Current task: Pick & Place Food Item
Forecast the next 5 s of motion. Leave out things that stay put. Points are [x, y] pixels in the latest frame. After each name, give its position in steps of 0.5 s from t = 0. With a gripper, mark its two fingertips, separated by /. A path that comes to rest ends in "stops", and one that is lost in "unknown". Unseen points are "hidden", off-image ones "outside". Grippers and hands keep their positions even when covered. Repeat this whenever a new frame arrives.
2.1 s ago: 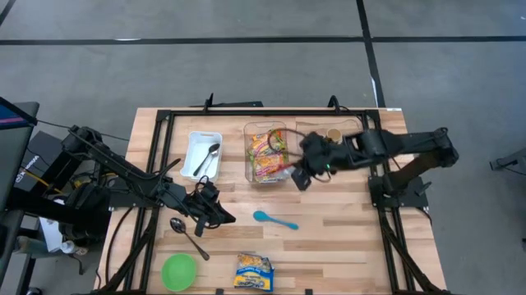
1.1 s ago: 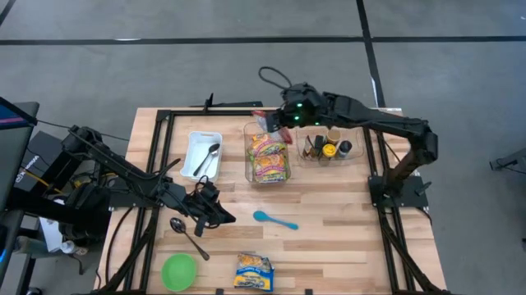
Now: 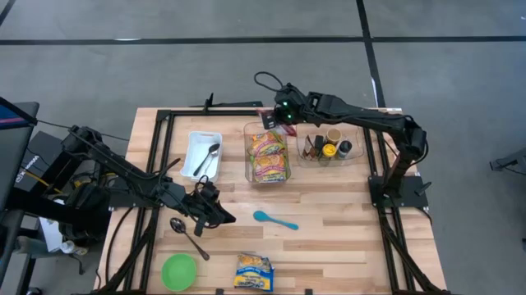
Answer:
red ramen packet: [276, 123] [276, 125] [272, 127] [270, 131] [268, 136] [267, 139] stops
robot's right gripper: [273, 115]/[273, 115] [272, 113]/[272, 113] [267, 118]/[267, 118] [262, 130]/[262, 130] [259, 136]/[261, 135] [252, 151]/[255, 149] [262, 146]/[262, 145] [261, 151]/[261, 151] [255, 147]/[255, 147] [260, 146]/[260, 146] [278, 142]/[278, 142]

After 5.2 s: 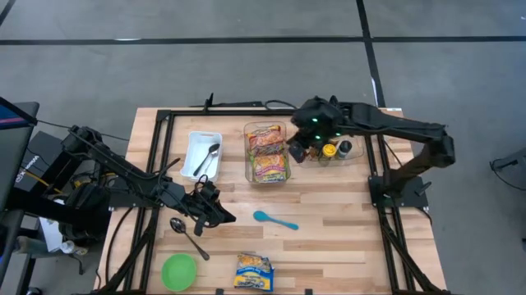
robot's left gripper: [236, 219]/[236, 219] [236, 220]/[236, 220] [236, 220]/[236, 220] [236, 220]/[236, 220] [236, 219]/[236, 219] [236, 220]/[236, 220] [237, 214]/[237, 214] [239, 212]/[239, 212] [244, 226]/[244, 226] [242, 254]/[242, 254] [236, 258]/[236, 258]
robot's right gripper: [287, 143]/[287, 143] [304, 161]/[304, 161] [308, 178]/[308, 178] [289, 191]/[289, 191] [275, 188]/[275, 188] [310, 153]/[310, 153] [333, 147]/[333, 147] [333, 156]/[333, 156] [329, 161]/[329, 161] stops

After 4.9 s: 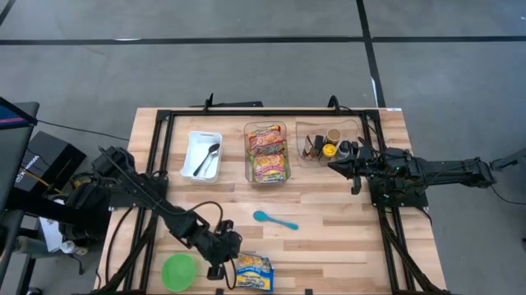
blue and yellow food pouch: [254, 272] [254, 272] [254, 272] [254, 272] [254, 272] [255, 272] [257, 275] [258, 268] [259, 245] [261, 204] [260, 169]
robot's left gripper: [236, 258]/[236, 258] [238, 252]/[237, 255] [239, 247]/[234, 259] [240, 249]/[235, 262] [242, 251]/[236, 263] [241, 254]/[238, 261] [243, 259]/[242, 260] [243, 259]/[243, 259] [250, 243]/[250, 243] [250, 197]/[250, 197] [249, 157]/[249, 157]

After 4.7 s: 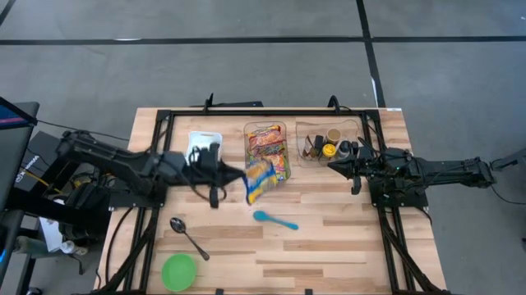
blue and yellow food pouch: [260, 180] [261, 161] [270, 165] stops
robot's left gripper: [247, 174]/[247, 174] [250, 153]/[250, 153] [266, 153]/[266, 153] [270, 159]/[270, 159] [267, 161]/[267, 161] [263, 159]/[263, 159] [257, 155]/[257, 155] [254, 156]/[255, 157] [253, 148]/[254, 152] [250, 140]/[252, 145] [240, 147]/[240, 148]

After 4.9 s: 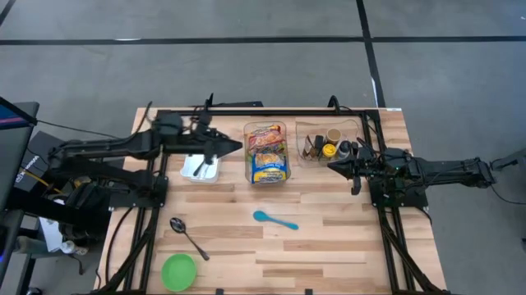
robot's left gripper: [244, 144]/[244, 145] [228, 176]/[228, 177] [232, 225]/[232, 225] [211, 230]/[211, 230] [181, 228]/[181, 228] [182, 234]/[182, 234] [187, 246]/[187, 246] [185, 244]/[185, 244] [185, 241]/[184, 241] [186, 239]/[183, 243] [188, 237]/[185, 241]

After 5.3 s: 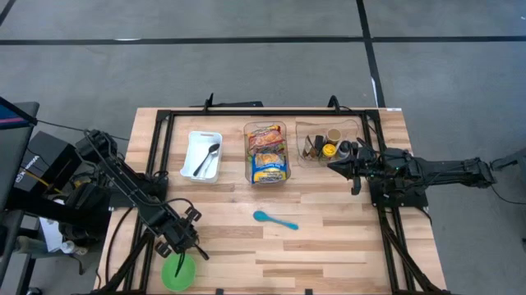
large metal spoon: [189, 238] [189, 238] [189, 238] [190, 238] [191, 238] [191, 238] [191, 238] [196, 236] [205, 226] [220, 199] [222, 171]
robot's left gripper: [188, 237]/[185, 241] [189, 237]/[186, 241] [190, 237]/[187, 241] [191, 235]/[188, 239] [192, 234]/[190, 238] [192, 234]/[189, 239] [191, 236]/[190, 237] [193, 237]/[193, 237] [208, 236]/[208, 237] [223, 197]/[223, 198] [231, 165]/[231, 166]

